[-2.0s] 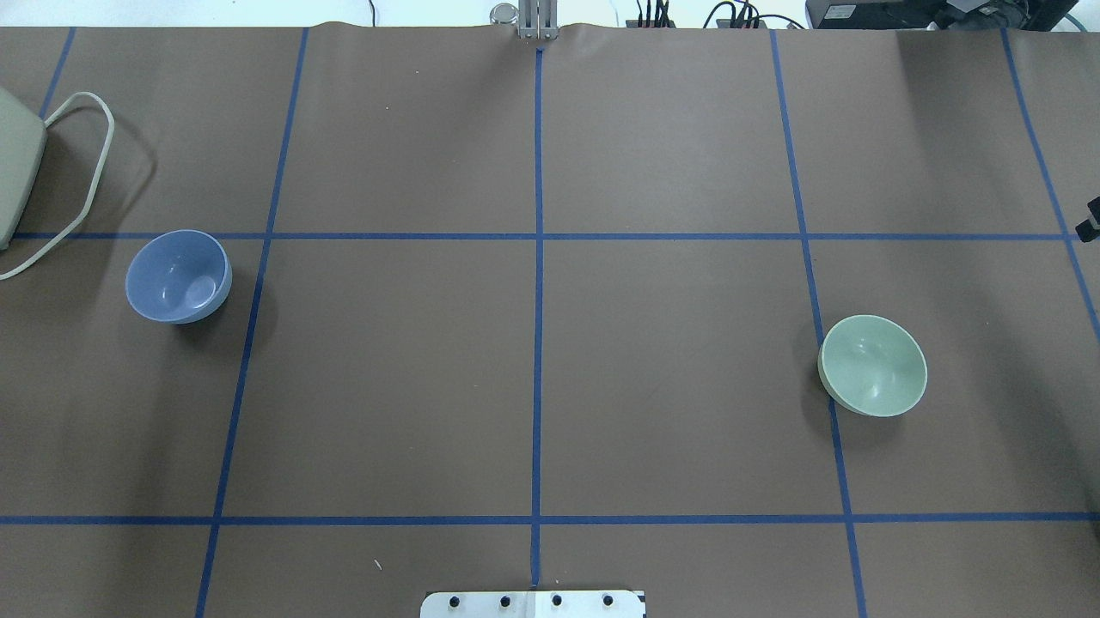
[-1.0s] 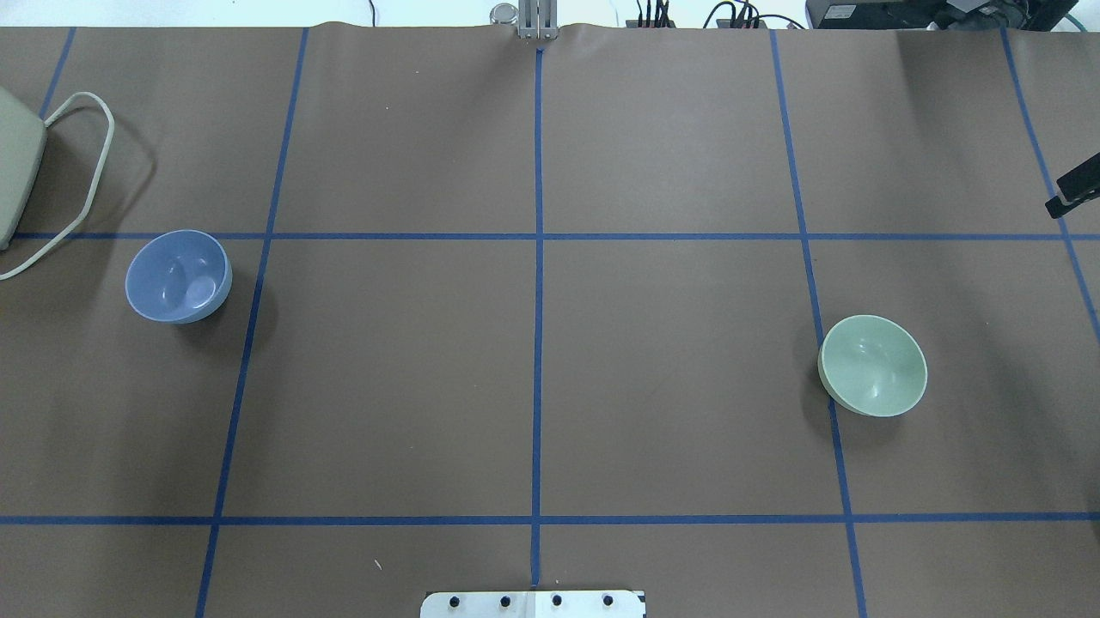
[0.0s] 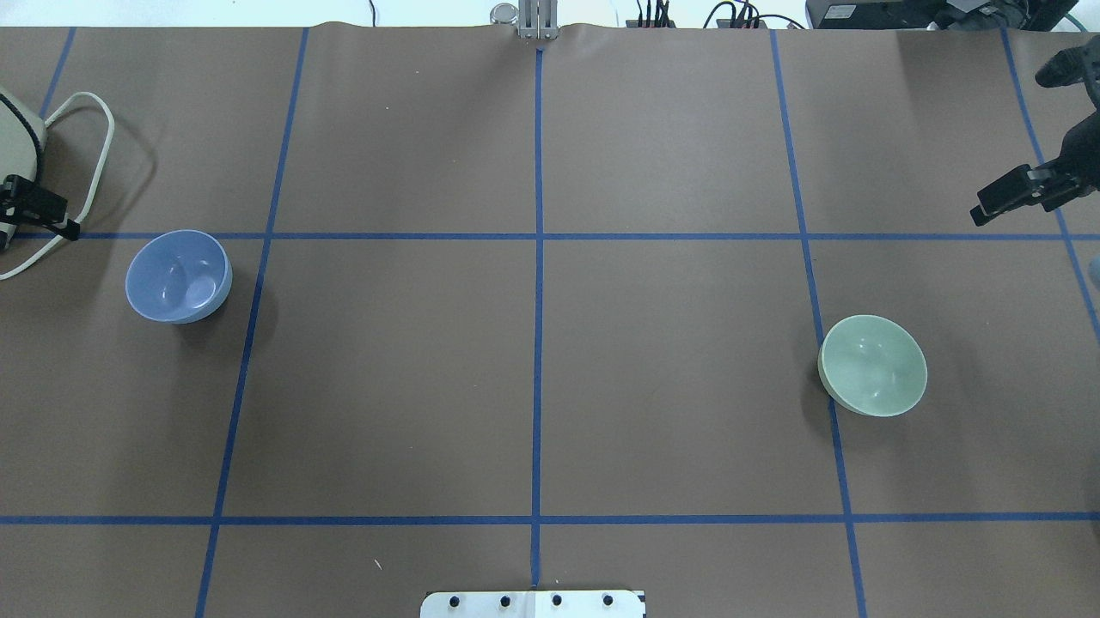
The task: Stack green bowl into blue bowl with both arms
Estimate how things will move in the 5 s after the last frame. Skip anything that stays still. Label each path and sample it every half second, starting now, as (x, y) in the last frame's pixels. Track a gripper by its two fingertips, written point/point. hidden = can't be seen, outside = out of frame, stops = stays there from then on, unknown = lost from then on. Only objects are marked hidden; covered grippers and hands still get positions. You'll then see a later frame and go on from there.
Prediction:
blue bowl: (179, 276) (179, 276) (179, 276) (179, 276) (182, 276) (189, 276) (196, 268) (229, 243) (323, 251) (424, 263) (491, 275)
robot's left gripper: (2, 239)/(70, 232) (37, 239)/(100, 234) (87, 251)/(148, 244) (106, 261)/(163, 256) (133, 272)/(170, 270) (145, 274)/(161, 273) (154, 273)/(156, 273) (182, 256)/(185, 255) (277, 250)/(279, 249) (391, 272)/(394, 270) (459, 310)/(461, 309)
robot's right gripper: (977, 219)/(1041, 206) (969, 256)/(1025, 242) (949, 293)/(1001, 280) (933, 307)/(984, 295) (931, 310)/(981, 297) (930, 310)/(981, 298) (930, 310)/(981, 298) (929, 312)/(979, 299) (921, 320)/(971, 306) (908, 337)/(954, 321) (903, 344)/(948, 327)

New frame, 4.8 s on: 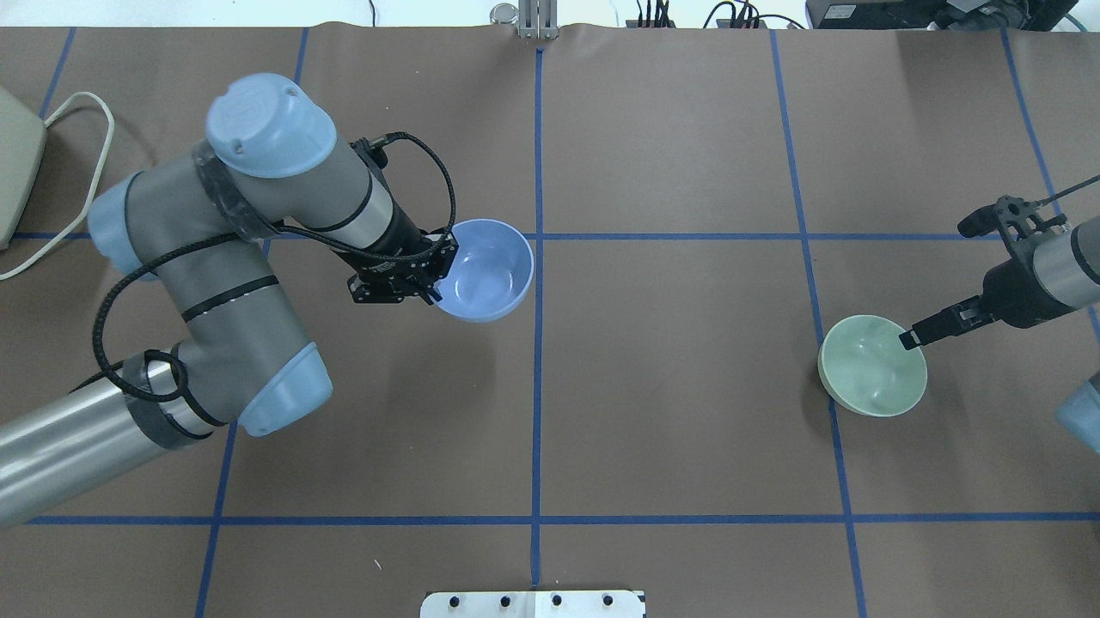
blue bowl: (481, 270) (504, 283) (526, 296) (538, 305) stops
robot's left gripper: (431, 296)/(434, 295) (484, 324)/(486, 323) (489, 324)/(492, 323) (490, 330)/(493, 329) (494, 331)/(497, 330) (477, 335)/(513, 319) (458, 318)/(504, 297) (416, 277)/(462, 254) (361, 260)/(408, 240) (309, 257)/(357, 241) (306, 257)/(353, 241)
robot's right gripper: (905, 342)/(950, 325) (902, 345)/(947, 328) (900, 344)/(945, 327) (892, 340)/(937, 323) (891, 339)/(937, 323) (891, 340)/(936, 323) (889, 346)/(932, 330) (888, 351)/(925, 336) (890, 348)/(910, 340) (894, 345)/(903, 341) (893, 343)/(896, 342)

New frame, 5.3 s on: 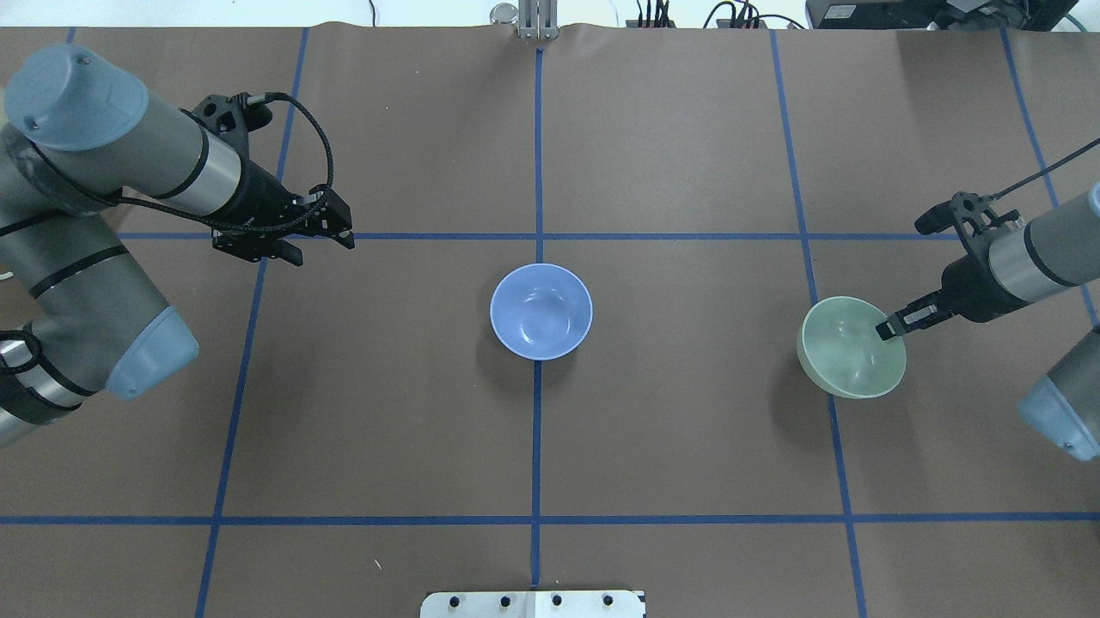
green bowl: (852, 347) (802, 308) (743, 264) (668, 263) (588, 273) (552, 289) (543, 295) stops
robot's left gripper: (301, 257)/(348, 242) (281, 257)/(329, 245) (239, 260)/(287, 253) (207, 268)/(255, 265) (187, 276)/(235, 275) stops
robot's right gripper: (881, 334)/(883, 333) (839, 300)/(841, 299) (783, 258)/(786, 257) (701, 243)/(704, 243) (622, 266)/(626, 265) (599, 281)/(602, 281) (593, 290)/(596, 290) (581, 288)/(585, 288) stops

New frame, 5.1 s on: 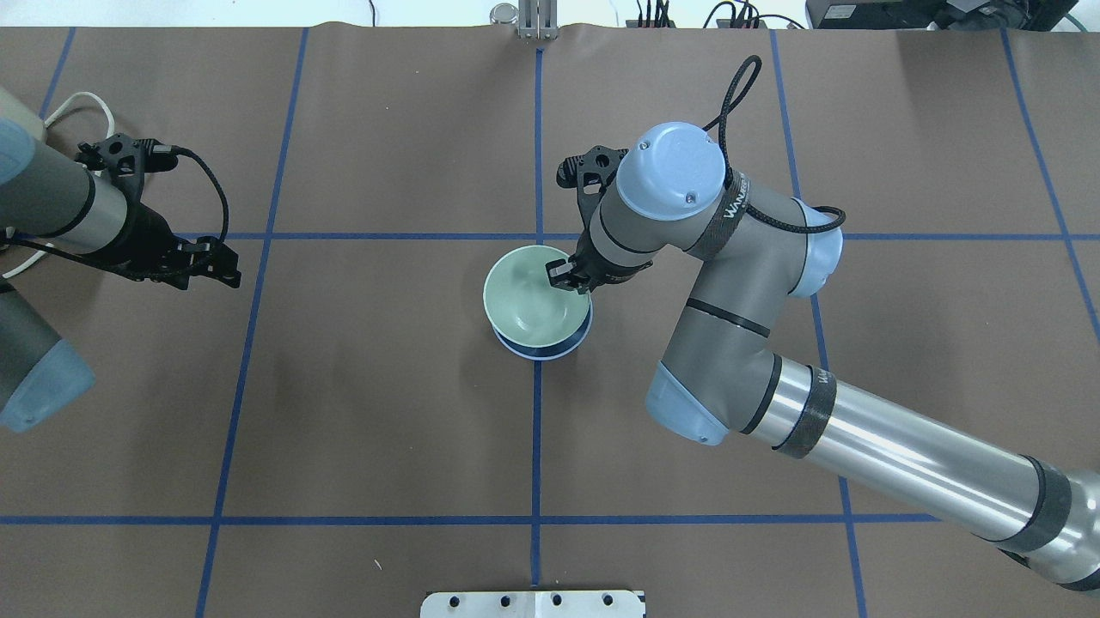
robot's left gripper: (187, 281)/(235, 280) (187, 280)/(235, 279) (184, 275)/(233, 274) (183, 275)/(232, 274) (179, 273)/(228, 273) (124, 272)/(179, 276) outside/(64, 268) outside outside stops
robot's right gripper: (582, 288)/(585, 287) (580, 288)/(588, 286) (565, 289)/(607, 279) (558, 287)/(620, 274) (622, 236)/(686, 228) (711, 181)/(776, 180) (846, 190)/(909, 186) (936, 218)/(1002, 214) (994, 229)/(1065, 228) (1064, 224)/outside outside

